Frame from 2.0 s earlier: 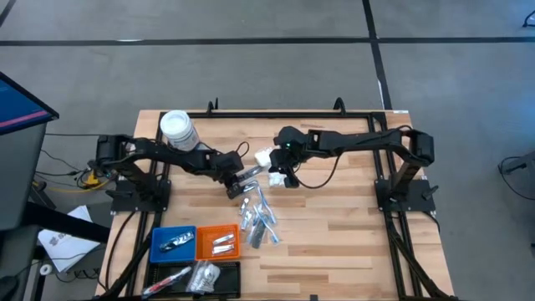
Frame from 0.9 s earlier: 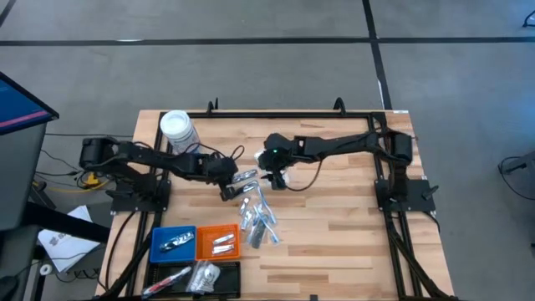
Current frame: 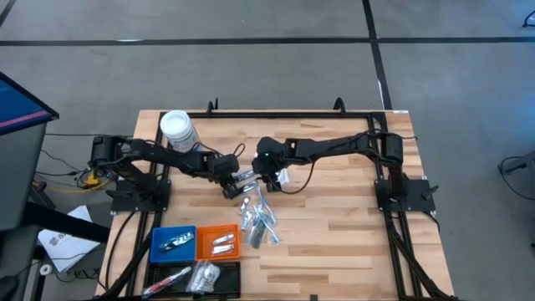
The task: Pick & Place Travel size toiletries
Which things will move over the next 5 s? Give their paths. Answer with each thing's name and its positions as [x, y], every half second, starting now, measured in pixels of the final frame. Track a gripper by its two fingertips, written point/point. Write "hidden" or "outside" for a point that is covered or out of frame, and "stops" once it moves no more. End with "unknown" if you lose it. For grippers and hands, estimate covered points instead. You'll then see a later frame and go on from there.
robot's right gripper: [256, 180]/[254, 171] [255, 177]/[254, 168] [259, 179]/[257, 169] [259, 177]/[257, 167] [257, 179]/[256, 170] [255, 179]/[255, 172] [257, 175]/[257, 174] [258, 175]/[258, 175] [257, 179]/[257, 179] [254, 183]/[254, 183] [253, 172]/[253, 172]

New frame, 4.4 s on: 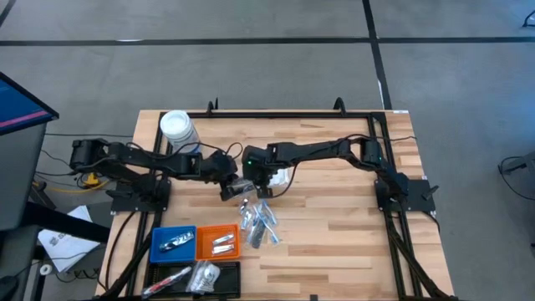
robot's left gripper: [238, 177]/[238, 177] [238, 177]/[238, 177] [239, 191]/[239, 191] stops
robot's right gripper: [254, 183]/[254, 183] [251, 172]/[251, 172] [253, 170]/[253, 170] [254, 174]/[254, 174] [253, 175]/[253, 175] [253, 175]/[253, 175] [254, 176]/[254, 176] [256, 172]/[256, 172] [254, 177]/[254, 177] [256, 173]/[256, 173] [251, 176]/[251, 176]

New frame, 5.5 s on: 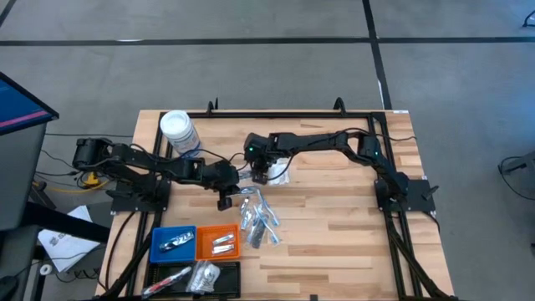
robot's left gripper: [239, 189]/[239, 189] [239, 189]/[239, 189] [239, 189]/[239, 189] [239, 189]/[239, 189] [239, 189]/[239, 189] [239, 189]/[239, 189] [239, 189]/[239, 189] [239, 182]/[239, 183] [241, 172]/[243, 179] [242, 171]/[243, 179] [240, 166]/[242, 172]

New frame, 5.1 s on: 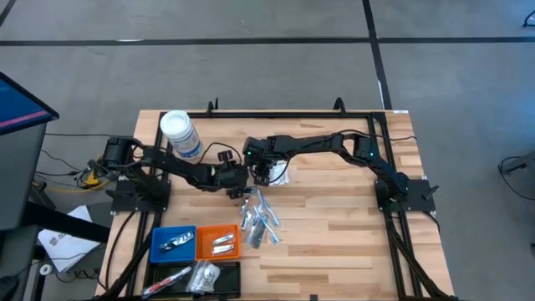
wrapped dark comb: hidden hidden hidden hidden hidden hidden [218, 188] [205, 212] hidden hidden hidden
robot's left gripper: [240, 166]/[242, 172] [241, 163]/[243, 169] [244, 164]/[246, 170] [245, 166]/[246, 169] [246, 168]/[246, 169] [236, 173]/[236, 173] [215, 187]/[215, 187] [190, 228]/[190, 228] [175, 249]/[175, 249] [169, 247]/[169, 247] [167, 242]/[169, 245]

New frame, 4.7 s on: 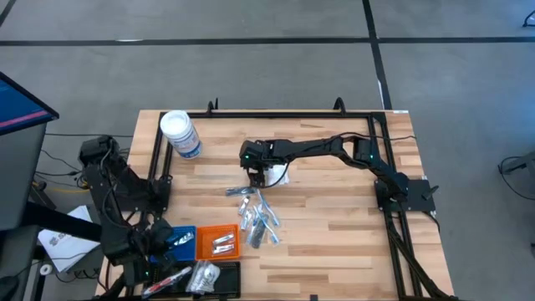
robot's left gripper: [168, 245]/[169, 245] [168, 239]/[171, 244] [195, 210]/[197, 215] [210, 187]/[214, 191] [217, 185]/[220, 190] [226, 183]/[229, 187] [239, 201]/[239, 204] [238, 207]/[238, 207] [232, 200]/[232, 200] [230, 202]/[230, 202] [225, 196]/[225, 196]
robot's right gripper: [251, 175]/[253, 162] [251, 175]/[253, 162] [251, 175]/[252, 162] [247, 184]/[248, 171] [246, 179]/[247, 165] [255, 186]/[251, 172] [254, 184]/[252, 170] [253, 186]/[251, 173] stops

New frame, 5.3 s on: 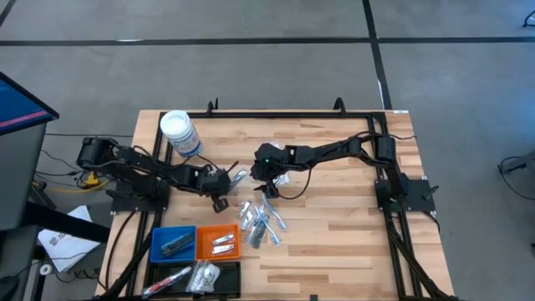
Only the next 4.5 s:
wrapped blue toothbrush: [266, 224] [266, 224] [266, 224] [266, 224] [262, 226] [245, 232] [245, 233] [245, 234] [246, 235] [249, 242]
wrapped dark comb: [258, 232] [258, 232] [258, 232] [258, 232] [260, 233] [264, 235] [264, 235] [266, 236] stops
robot's left gripper: [223, 190]/[223, 190] [229, 196]/[230, 197] [231, 201]/[231, 202] [230, 211]/[230, 211] stops
robot's right gripper: [254, 190]/[250, 177] [253, 191]/[251, 177] [251, 208]/[244, 194] [248, 209]/[241, 196] [245, 213]/[239, 202] [245, 213]/[241, 205] [245, 207]/[245, 205] [251, 206]/[250, 205] [249, 215]/[248, 214] [256, 226]/[255, 225]

